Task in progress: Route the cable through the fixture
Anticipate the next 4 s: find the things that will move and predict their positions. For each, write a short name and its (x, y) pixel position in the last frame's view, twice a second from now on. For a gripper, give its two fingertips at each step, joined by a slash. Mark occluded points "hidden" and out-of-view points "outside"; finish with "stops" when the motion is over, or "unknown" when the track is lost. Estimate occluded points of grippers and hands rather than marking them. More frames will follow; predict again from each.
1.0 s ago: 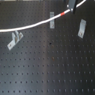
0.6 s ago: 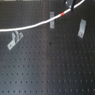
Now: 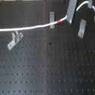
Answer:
white cable with red band: (51, 24) (52, 24) (50, 25) (50, 24) (50, 24) (51, 23) (52, 23) (52, 22) (53, 22)
robot gripper: (90, 8)/(91, 7) (84, 15)/(85, 15) (83, 21)/(84, 20) (82, 21)/(84, 20) (81, 21)/(83, 20) (81, 21)/(82, 20) (80, 20)/(82, 20) (78, 20)/(80, 19) (75, 20)/(77, 19)

